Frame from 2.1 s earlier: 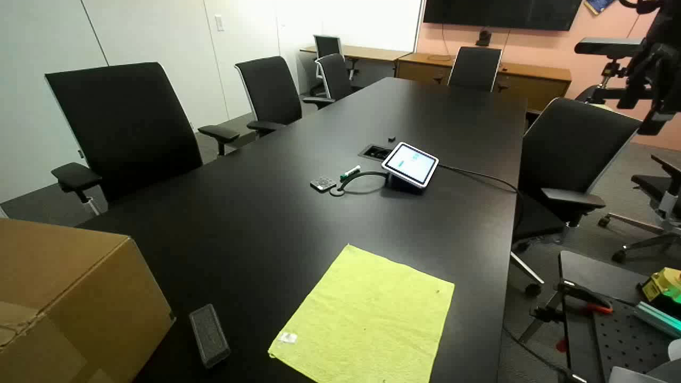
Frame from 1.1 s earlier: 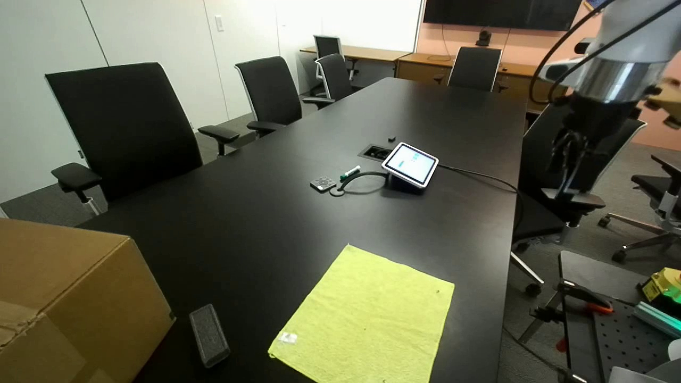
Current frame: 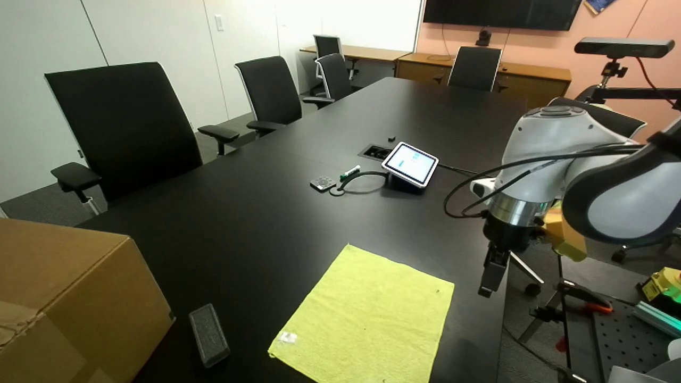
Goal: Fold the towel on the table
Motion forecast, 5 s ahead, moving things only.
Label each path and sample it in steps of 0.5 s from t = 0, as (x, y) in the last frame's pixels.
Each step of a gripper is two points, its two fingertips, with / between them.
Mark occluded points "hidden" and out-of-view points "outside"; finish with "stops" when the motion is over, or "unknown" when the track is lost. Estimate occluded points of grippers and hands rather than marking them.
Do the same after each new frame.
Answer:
gripper: (489, 266)/(483, 294) (473, 280)/(461, 307) (462, 284)/(448, 312) (456, 283)/(446, 311) (450, 275)/(441, 302) (446, 276)/(437, 300) (445, 279)/(437, 300) (443, 284)/(439, 296) (443, 286)/(442, 289) (443, 283)/(442, 284) (432, 272)/(431, 273)

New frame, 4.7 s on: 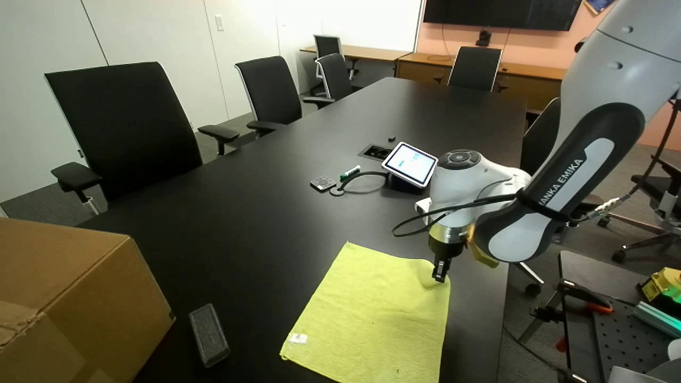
yellow-green towel: (373, 321) (369, 320) (363, 319) (357, 318) (351, 317) stops
gripper: (440, 279)/(440, 280) (420, 267)/(420, 268) (396, 260)/(395, 261) (375, 252)/(374, 253) (359, 241)/(358, 242) (357, 233)/(345, 244) (365, 244)/(347, 269) (389, 290)/(386, 328) (403, 321)/(418, 366) (402, 330)/(424, 374) (405, 339)/(429, 382)

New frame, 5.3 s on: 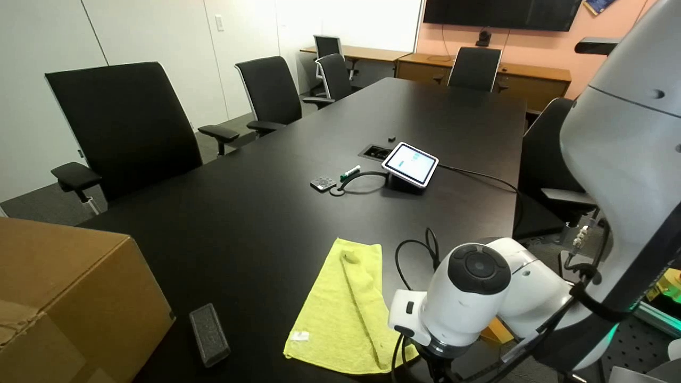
yellow-green towel: (351, 317) (351, 317) (351, 317) (351, 317) (351, 318) (350, 318) (349, 317) (346, 316) (338, 315) (329, 314) (323, 313)
gripper: (408, 346)/outside (405, 344)/outside (396, 338)/(421, 377) (387, 327)/(409, 364) (388, 330)/(401, 352) (396, 338)/(399, 342) (402, 327)/(404, 331) (393, 306)/(396, 310) (358, 299)/(361, 302) (319, 294)/(321, 297) (300, 300)/(302, 303)

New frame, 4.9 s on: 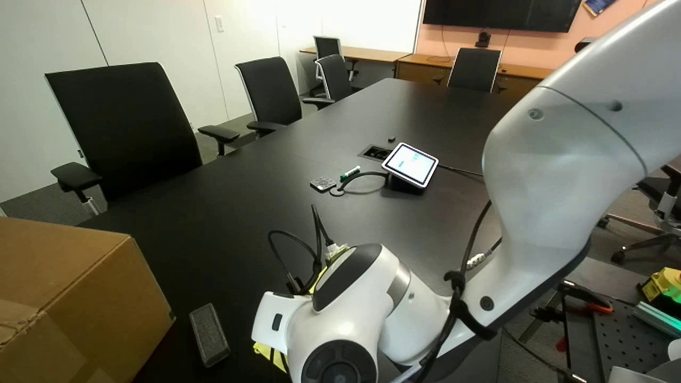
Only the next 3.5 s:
gripper: (302, 299)/(303, 302) (289, 305)/(293, 313) (285, 299)/(295, 333) (318, 251)/(323, 286) (372, 213)/(370, 244) (432, 202)/(427, 232) (492, 188)/(488, 217) (537, 185)/(537, 213)

